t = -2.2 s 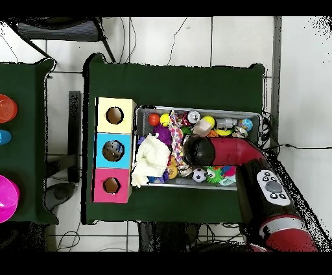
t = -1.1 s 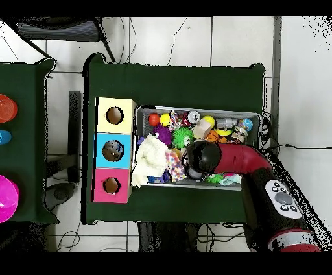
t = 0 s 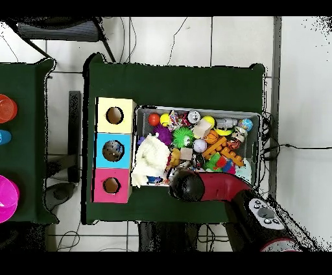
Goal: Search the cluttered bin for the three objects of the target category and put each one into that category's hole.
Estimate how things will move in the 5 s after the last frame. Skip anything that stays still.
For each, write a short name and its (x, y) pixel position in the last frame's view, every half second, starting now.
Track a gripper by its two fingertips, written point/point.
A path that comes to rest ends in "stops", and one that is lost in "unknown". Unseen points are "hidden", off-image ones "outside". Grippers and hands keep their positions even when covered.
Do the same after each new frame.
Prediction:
polka-dot cloth: (175, 180) (174, 179) (180, 172) (178, 162) (170, 152) (156, 151) (141, 159) (138, 159) (139, 150) (142, 143) (152, 138)
gripper: (175, 173)/(182, 175) (175, 176)/(175, 176) (179, 172)/(179, 172) (178, 160)/(178, 160) (172, 146)/(172, 146) (160, 146)/(160, 146) (142, 155)/(142, 155) (139, 157)/(139, 157) (140, 144)/(140, 144) (142, 137)/(142, 137) (152, 135)/(152, 135)

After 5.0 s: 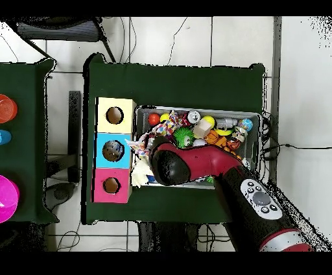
polka-dot cloth: (154, 137) (161, 135) stops
gripper: (154, 135)/(154, 135) (157, 133)/(165, 134) (163, 133)/(173, 134) (190, 137)/(200, 140) (204, 143)/(213, 147) (209, 150)/(218, 153) (227, 155)/(237, 159) (239, 153)/(249, 157) (236, 158)/(246, 162) (237, 173)/(247, 177) (237, 176)/(246, 180)

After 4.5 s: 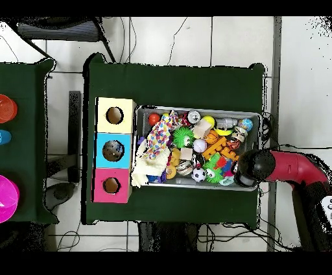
light blue cloth: (237, 174) (236, 174) (236, 174) (236, 175) (232, 175) (229, 172) (228, 160) (225, 150) (228, 135) (218, 129) (213, 131)
multicolored spiky toy: (224, 165) (224, 166) (225, 166) (226, 166) (224, 165) (218, 164) (209, 162) stops
gripper: (237, 172)/(247, 176) (237, 176)/(246, 180) (237, 175)/(246, 178) (242, 176)/(242, 176) (238, 181)/(238, 181) (233, 178)/(233, 178) (231, 170)/(231, 170) (233, 162)/(233, 162) (237, 147)/(237, 147) (227, 139)/(228, 139) (221, 139)/(221, 139)

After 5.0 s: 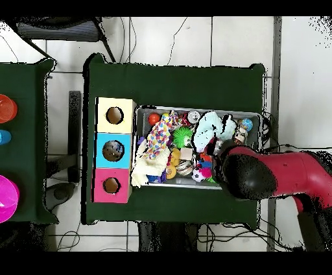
light blue cloth: (213, 131) (219, 136) (229, 143) (233, 153) (232, 161) (233, 165) stops
gripper: (221, 139)/(221, 139) (227, 143)/(227, 143) (238, 151)/(238, 151) (245, 160)/(245, 160) (233, 171)/(240, 172) (229, 172)/(239, 175) (236, 164)/(246, 168) (230, 165)/(239, 170) (203, 172)/(212, 177) (185, 180)/(194, 184) (171, 182)/(180, 186)

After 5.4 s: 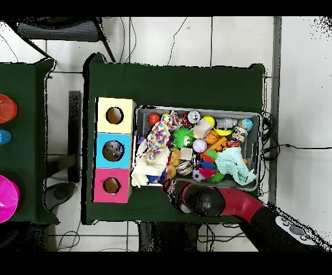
light blue cloth: (233, 165) (233, 165) (233, 165) (233, 165) (233, 165) (233, 165) (233, 165) (234, 165) (235, 165) (238, 165) (240, 164)
multicolored spiky toy: (208, 164) (208, 164) (208, 164) (208, 164) (208, 164) (208, 164) (208, 164) (209, 164) (210, 163) (215, 160) (223, 158)
small soccer ball: (199, 175) (199, 175) (199, 175) (199, 175) hidden hidden hidden hidden hidden hidden (202, 168)
gripper: (162, 184)/(170, 187) (162, 183)/(170, 187) (164, 183)/(172, 186) (176, 175)/(185, 178) (185, 167)/(194, 170) (183, 162)/(192, 166) (184, 165)/(192, 169) (186, 163)/(194, 167) (188, 163)/(196, 166) (194, 161)/(202, 163) (206, 157)/(215, 159)

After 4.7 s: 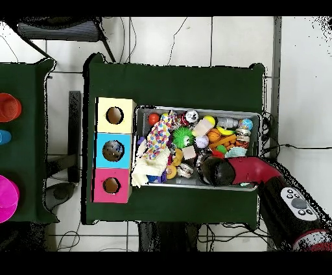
multicolored spiky toy: (218, 159) (224, 158) (225, 158) (226, 158) stops
gripper: (198, 159)/(207, 161) (209, 156)/(218, 158) (209, 154)/(218, 156) (210, 154)/(219, 156) (211, 153)/(220, 155) (211, 153)/(221, 155) (212, 153)/(221, 155) (225, 142)/(235, 144) (246, 124)/(257, 126) (256, 124)/(266, 127) (250, 135)/(260, 139)

